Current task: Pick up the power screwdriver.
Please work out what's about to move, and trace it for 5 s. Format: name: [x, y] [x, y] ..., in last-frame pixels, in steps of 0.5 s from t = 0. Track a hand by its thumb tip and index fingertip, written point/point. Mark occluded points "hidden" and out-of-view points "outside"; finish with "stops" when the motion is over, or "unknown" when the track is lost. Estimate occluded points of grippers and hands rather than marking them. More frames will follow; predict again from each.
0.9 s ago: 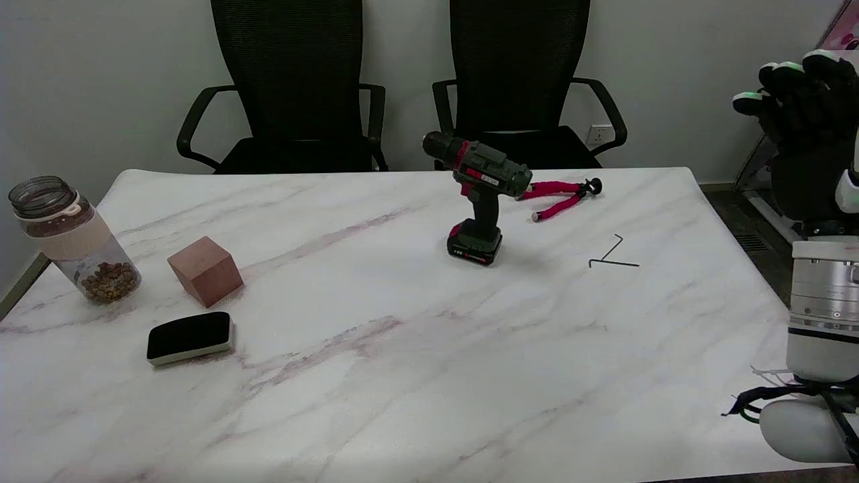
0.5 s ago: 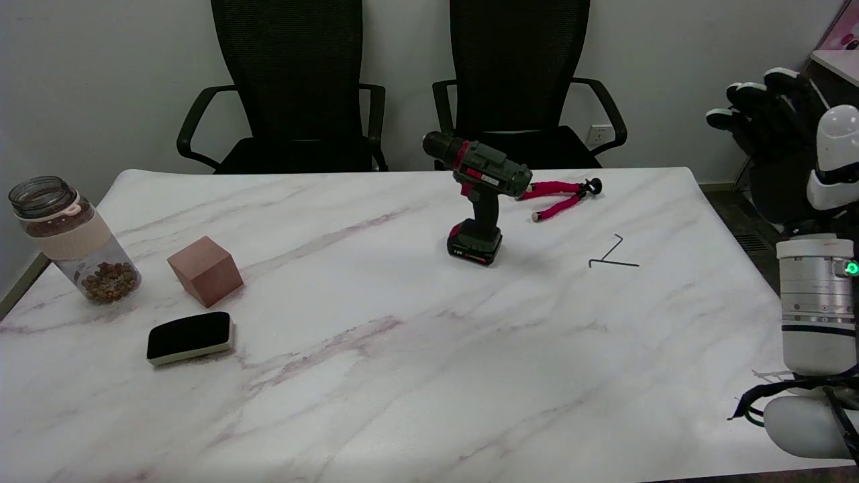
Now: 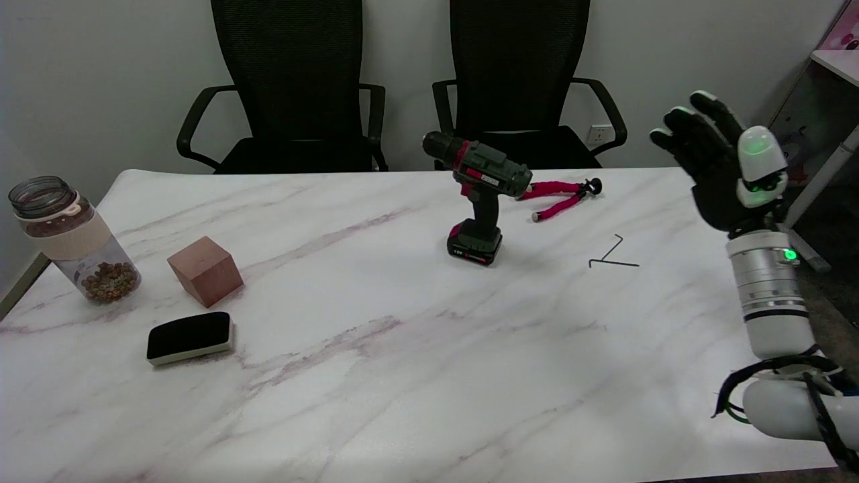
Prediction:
five-fingered robot hand: [756, 134]/[698, 97] [629, 174]/[609, 122] [552, 178]/[545, 126] [540, 184]/[538, 131] [521, 193]/[525, 142] [502, 202]/[511, 152] [487, 205]/[501, 161] [473, 206]/[491, 168] [464, 203]/[485, 169] [458, 201]/[478, 172] [457, 199]/[473, 175]

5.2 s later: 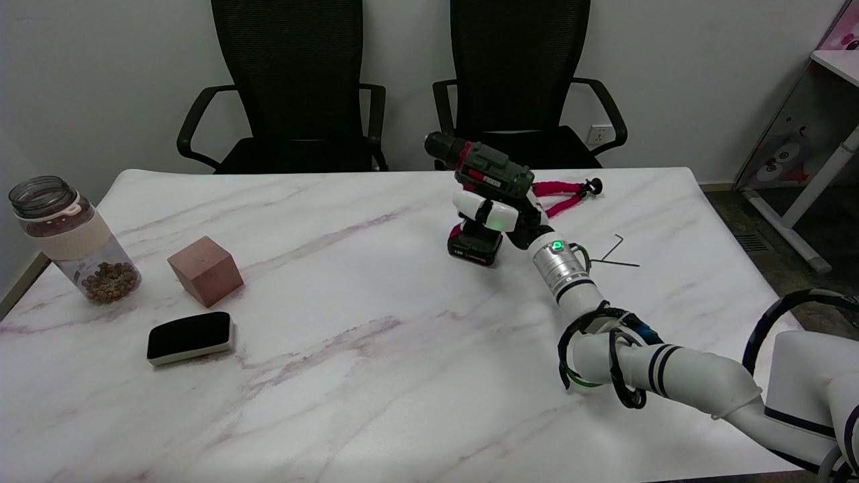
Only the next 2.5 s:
green and red power screwdriver: [481, 195] [485, 196] [489, 200] [484, 195] [471, 175] [455, 145]
five-fingered robot hand: [456, 199]/[471, 176] [459, 195]/[467, 178] [458, 193]/[466, 181] [451, 188]/[460, 177] [435, 169]/[445, 156] [415, 140]/[427, 127]

